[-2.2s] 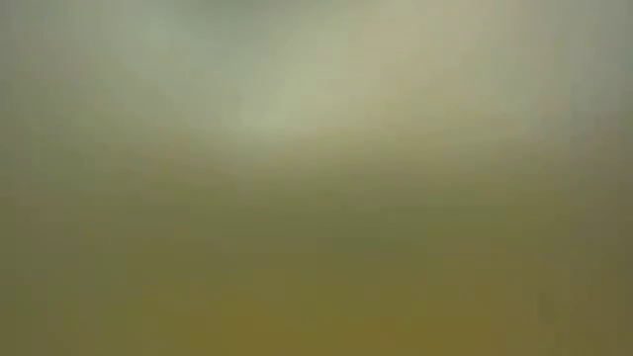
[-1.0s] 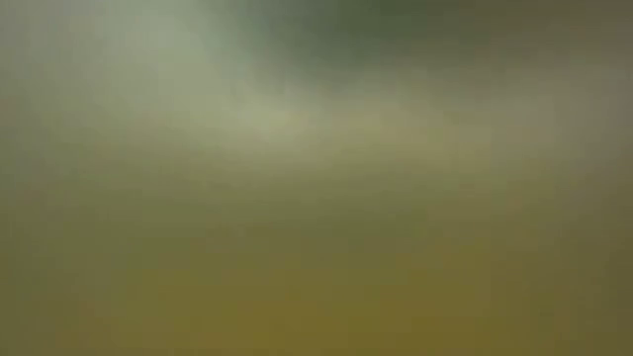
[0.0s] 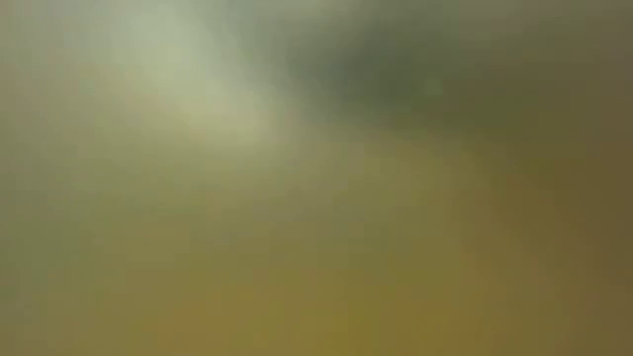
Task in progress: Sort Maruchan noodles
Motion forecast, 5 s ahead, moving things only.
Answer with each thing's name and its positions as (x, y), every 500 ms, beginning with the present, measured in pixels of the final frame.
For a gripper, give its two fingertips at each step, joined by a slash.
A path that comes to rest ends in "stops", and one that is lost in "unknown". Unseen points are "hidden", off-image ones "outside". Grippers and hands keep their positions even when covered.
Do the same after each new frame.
translucent yellow plastic bin: (316, 178) (358, 175) (399, 171) (440, 168) (448, 175) (450, 176) (450, 176) (419, 176) (380, 176) (356, 176) (356, 176)
left gripper: outside outside outside (366, 54)/(425, 44) (382, 46)/(442, 40) (382, 37)/(441, 32) (385, 43)/(444, 38) (402, 63)/(458, 58) (423, 85)/(475, 80) (365, 78)/(414, 71) (210, 86)/(265, 72)

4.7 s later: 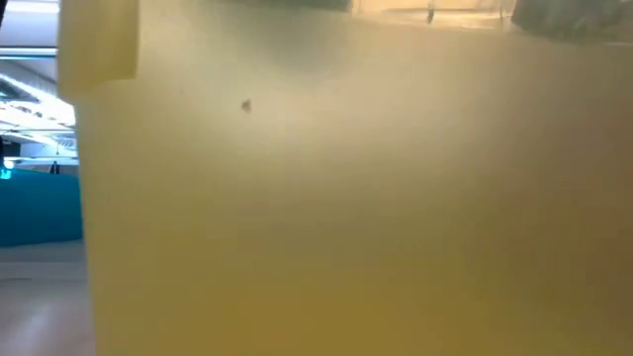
translucent yellow plastic bin: (356, 176) (356, 176) (356, 176) (356, 176) (356, 176) (356, 176) (346, 177) (331, 181) (324, 186) (317, 192) (316, 193)
red Maruchan ramen packet: (579, 188) (579, 188) (579, 188) (579, 188) (579, 188) (579, 188) (569, 188) (558, 185) (556, 180) (554, 174) (554, 173)
red Maruchan ramen packet: hidden hidden hidden hidden hidden (252, 28) (266, 28) (285, 57) (293, 72) (301, 87) (272, 143)
left gripper: (282, 54)/(331, 44) (147, 115)/(206, 96) (141, 210)/(203, 193) (177, 162)/(228, 149) (217, 98)/(257, 87) (240, 41)/(277, 34) (254, 36)/(296, 28) (263, 64)/(311, 55) (256, 73)/(309, 66) (248, 83)/(307, 78) (228, 119)/(287, 114)

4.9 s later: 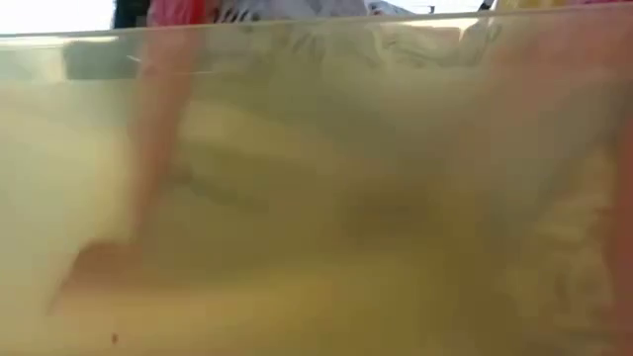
translucent yellow plastic bin: (316, 193) (316, 193) (312, 186) (272, 183) (249, 191) (227, 199) (227, 203) (243, 204) (255, 206) stops
red Maruchan ramen packet: (554, 173) (554, 173) (539, 170) (445, 163) (418, 156) (392, 149) (394, 146) (417, 144) (435, 143) stops
red Maruchan ramen packet: (272, 133) (272, 168) (237, 168) (148, 163) (177, 161) (206, 159) (239, 159) (274, 160) (302, 160) stops
left gripper: (228, 119)/(287, 114) outside outside outside outside (139, 183)/(183, 173) (152, 169)/(192, 161) (175, 147)/(206, 142) (193, 129)/(218, 127) outside outside
right gripper: outside outside outside (514, 129)/(490, 104) (488, 149)/(465, 124) (461, 170)/(440, 145) (457, 151)/(435, 129) (470, 105)/(443, 87) (480, 69)/(450, 54) outside (435, 129)/(405, 124)

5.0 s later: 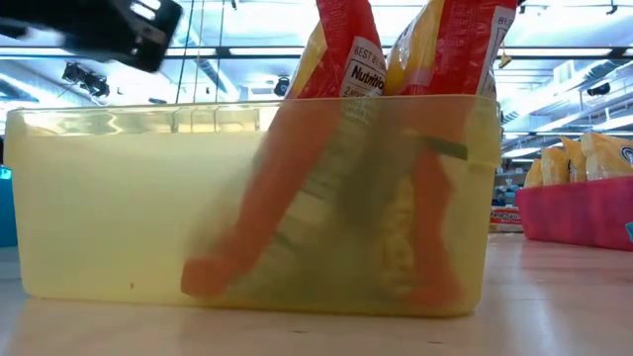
left gripper: outside outside outside (197, 49)/(218, 36) (232, 124)/(257, 114) (242, 193)/(272, 178) (247, 213)/(277, 198) (236, 218)/(274, 208) (274, 218)/(302, 208) (282, 218)/(302, 208) (283, 218)/(303, 208)
right gripper: (435, 129)/(405, 124) (504, 210)/(470, 206) (504, 222)/(475, 220) (461, 217)/(439, 212) (381, 203)/(356, 198) (361, 203)/(341, 198) (361, 213)/(341, 208) (360, 213)/(340, 208) (357, 213)/(336, 208) (365, 213)/(338, 208) (381, 213)/(346, 208)

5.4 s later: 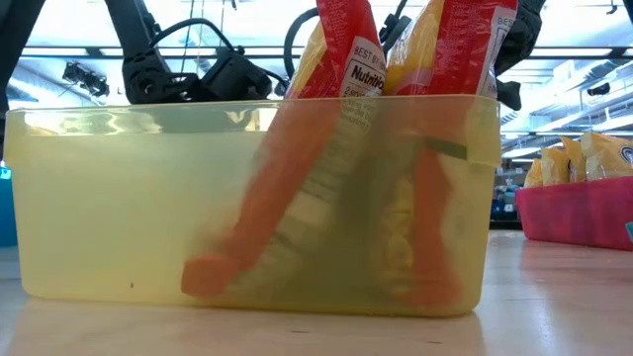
translucent yellow plastic bin: (255, 206) (255, 206) (255, 206) (255, 206) (255, 206) (255, 206) (255, 206) (267, 205) (274, 205) stops
red Maruchan ramen packet: (302, 160) (302, 160) (302, 160) (302, 160) (302, 160) (302, 160) (302, 160) (314, 161) (321, 161) stops
red Maruchan ramen packet: hidden hidden hidden (289, 84) (218, 31) (193, 47) (183, 84) (202, 124) (210, 154) (202, 169) (198, 178)
left gripper: (289, 218)/(307, 208) (307, 213)/(324, 203) (311, 180)/(329, 170) (272, 74)/(283, 67) (195, 10)/(224, 9) (178, 29)/(210, 24) (178, 64)/(208, 54) (206, 108)/(236, 91) (205, 124)/(231, 106) (160, 99)/(180, 86) (148, 101)/(173, 94)
right gripper: (381, 213)/(346, 208) (381, 213)/(346, 208) (393, 171)/(363, 162) (404, 96)/(382, 82) (429, 51)/(409, 37) (429, 40)/(408, 23) (420, 35)/(400, 14) (420, 41)/(399, 22) (432, 47)/(411, 29) (462, 55)/(442, 36) (497, 84)/(480, 64)

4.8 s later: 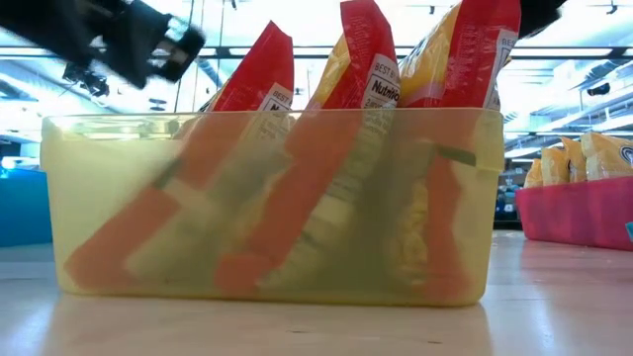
translucent yellow plastic bin: (274, 205) (267, 204) (255, 204) (234, 205) (228, 205) (211, 205) (239, 204) (253, 204) (262, 205) (271, 205) (272, 206)
red Maruchan ramen packet: (446, 146) (436, 146) (417, 144) (389, 145) (368, 149) (343, 152) (378, 149) (400, 147) (415, 147) (421, 145) (405, 133)
red Maruchan ramen packet: (321, 161) (313, 161) (300, 160) (289, 157) (270, 161) (246, 163) (281, 158) (297, 156) (308, 157) (324, 157) (321, 154)
red Maruchan ramen packet: (198, 178) (196, 178) (193, 177) (191, 174) (168, 188) (152, 186) (192, 180) (200, 176) (203, 172) (223, 164) (226, 148)
left gripper: (133, 84)/(148, 74) (150, 138)/(179, 130) (155, 194)/(189, 184) (163, 201)/(193, 192) (168, 178)/(198, 173) (191, 202)/(221, 193) (233, 212)/(263, 202) (232, 215)/(262, 205) (228, 216)/(257, 205) (246, 207)/(277, 191) (242, 203)/(277, 183)
right gripper: (480, 59)/(460, 40) (478, 141)/(462, 121) (446, 222)/(432, 203) (421, 220)/(408, 203) (430, 218)/(411, 203) (401, 218)/(386, 203) (411, 235)/(398, 216) (435, 243)/(420, 223) (460, 222)/(444, 204) (472, 122)/(458, 108) (435, 121)/(415, 104)

